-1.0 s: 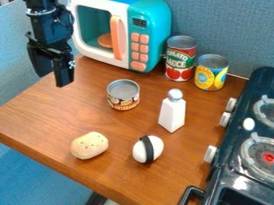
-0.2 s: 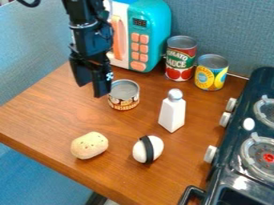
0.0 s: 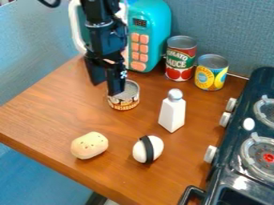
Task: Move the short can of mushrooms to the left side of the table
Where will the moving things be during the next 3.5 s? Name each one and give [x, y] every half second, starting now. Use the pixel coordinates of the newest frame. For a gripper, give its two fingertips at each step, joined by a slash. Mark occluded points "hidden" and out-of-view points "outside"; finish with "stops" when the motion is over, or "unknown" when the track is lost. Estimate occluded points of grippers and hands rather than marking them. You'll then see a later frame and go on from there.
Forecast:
short mushroom can: [123, 95] [123, 95] [123, 95] [119, 93] [114, 92] [75, 83] [62, 80] [62, 80]
black robot gripper: [98, 83]/[115, 94] [116, 89]/[133, 99] [115, 95]/[132, 105] [111, 93]/[128, 104] [107, 91]/[125, 102] [66, 79]/[85, 87] [54, 75]/[73, 82] [55, 73]/[75, 81]

